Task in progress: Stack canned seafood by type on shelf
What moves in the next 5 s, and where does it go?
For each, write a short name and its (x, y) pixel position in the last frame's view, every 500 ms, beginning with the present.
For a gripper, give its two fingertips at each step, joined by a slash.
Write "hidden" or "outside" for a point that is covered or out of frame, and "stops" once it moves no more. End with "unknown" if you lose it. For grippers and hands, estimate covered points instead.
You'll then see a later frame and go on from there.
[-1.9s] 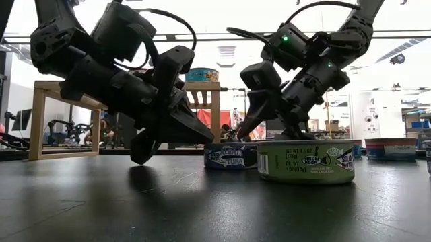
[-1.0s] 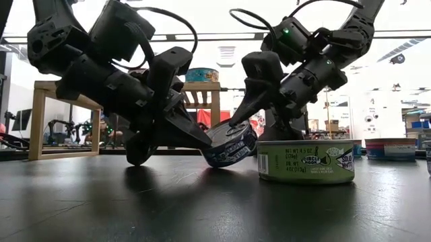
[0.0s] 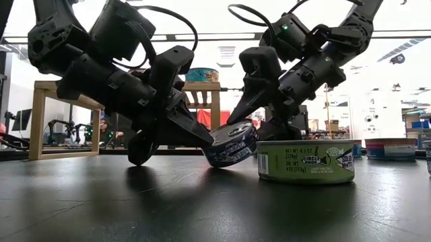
dark blue albacore tuna can: (230, 143) (229, 142) (229, 130) (230, 75) (227, 33) (211, 39) hidden hidden hidden hidden hidden
left gripper: (213, 142)/(139, 165) (215, 138)/(141, 162) (214, 132)/(142, 157) (200, 116)/(133, 141) (188, 105)/(125, 129) (183, 112)/(119, 132) (184, 113)/(119, 131) stops
right gripper: (228, 123)/(248, 146) (230, 126)/(246, 146) (230, 118)/(244, 135) (225, 65)/(237, 82) (217, 26)/(228, 40) (203, 37)/(214, 48) (203, 51)/(213, 62) (204, 65)/(211, 76) (204, 72)/(211, 82) (205, 72)/(212, 84) (208, 72)/(217, 90)

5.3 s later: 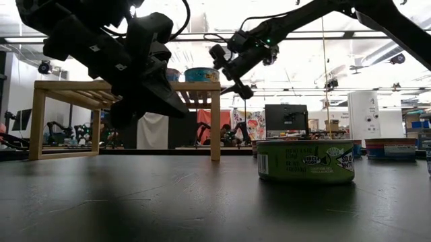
left gripper: (187, 114)/(121, 128) (187, 114)/(121, 128) (186, 115)/(120, 129) (186, 115)/(120, 130) (186, 116)/(120, 130) (186, 116)/(119, 130) (186, 116)/(119, 130) (186, 116)/(119, 130) (183, 107)/(115, 127) (155, 73)/(93, 109) (108, 40)/(38, 81)
right gripper: (209, 71)/(220, 93) (214, 69)/(222, 83) (215, 69)/(221, 76) (213, 72)/(216, 77) (211, 75)/(214, 79) (209, 76)/(212, 80) (206, 77)/(209, 80) (203, 76)/(206, 79) (200, 67)/(202, 69) (208, 44)/(211, 46) (216, 28)/(219, 31)

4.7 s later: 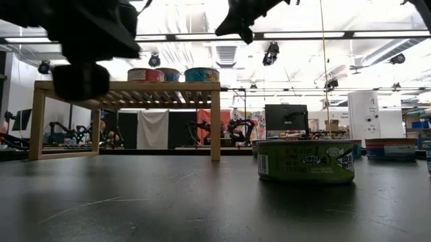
dark blue albacore tuna can: hidden hidden hidden hidden hidden hidden hidden (55, 160) (82, 159) stops
left gripper: (138, 54)/(81, 97) (88, 30)/(10, 71) outside outside outside outside outside (82, 139)/(75, 140) (128, 87)/(123, 89) (98, 34)/(84, 36) (61, 120)/(55, 120)
right gripper: (215, 32)/(218, 35) (217, 26)/(220, 28) (215, 34)/(218, 37) (214, 34)/(217, 36) (212, 33)/(215, 36) (210, 32)/(213, 35) (210, 32)/(213, 35) (210, 31)/(213, 34) outside (213, 40)/(215, 43) (213, 54)/(216, 59)

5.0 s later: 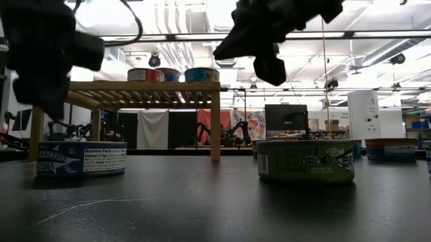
dark blue albacore tuna can: (82, 159) (82, 159) (82, 159) (82, 159) (83, 159) (86, 158) (93, 150) (100, 141) (104, 135) (97, 136) (95, 136)
left gripper: (61, 120)/(55, 120) (63, 125)/(54, 125) (66, 131)/(54, 131) (70, 77)/(54, 107) (79, 95)/(69, 116) (91, 89)/(73, 130) (93, 81)/(73, 128) (94, 77)/(73, 122) (97, 59)/(78, 109) (94, 57)/(97, 95) (73, 131)/(99, 121)
right gripper: (213, 54)/(216, 59) (168, 79)/(171, 84) (122, 103)/(126, 109) (110, 131)/(116, 136) (110, 138)/(116, 142) (112, 138)/(118, 143) (116, 147)/(121, 151) (121, 158)/(126, 162) (124, 165)/(129, 169) stops

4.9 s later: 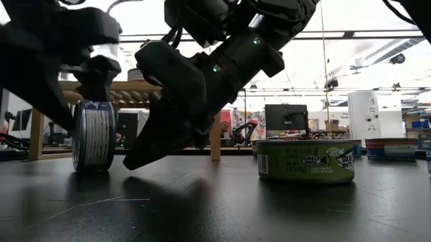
dark blue albacore tuna can: (94, 136) (96, 136) (103, 134) (108, 134) (116, 135) (110, 135) (119, 71) (149, 19) (167, 0) hidden hidden
left gripper: (74, 131)/(101, 121) (69, 133)/(91, 120) (91, 108)/(103, 108) (91, 116)/(106, 111) (89, 103)/(121, 105) (92, 121)/(121, 115) (115, 62)/(133, 57) outside outside outside outside
right gripper: (124, 163)/(130, 169) (125, 164)/(131, 170) (125, 165)/(131, 169) (124, 151)/(130, 157) (133, 148)/(139, 154) (136, 150)/(142, 155) (157, 108)/(162, 112) (187, 54)/(191, 58) outside outside outside

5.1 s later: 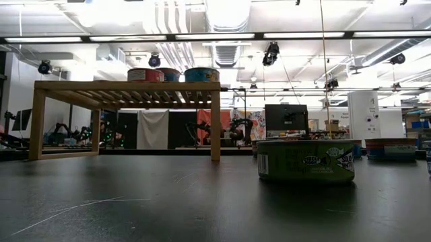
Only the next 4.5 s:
dark blue albacore tuna can: hidden hidden hidden hidden hidden hidden hidden (213, 42) (209, 49) (201, 61)
right gripper: outside outside outside outside outside outside outside (211, 40)/(216, 39) (207, 48)/(212, 47) (200, 61)/(204, 60)

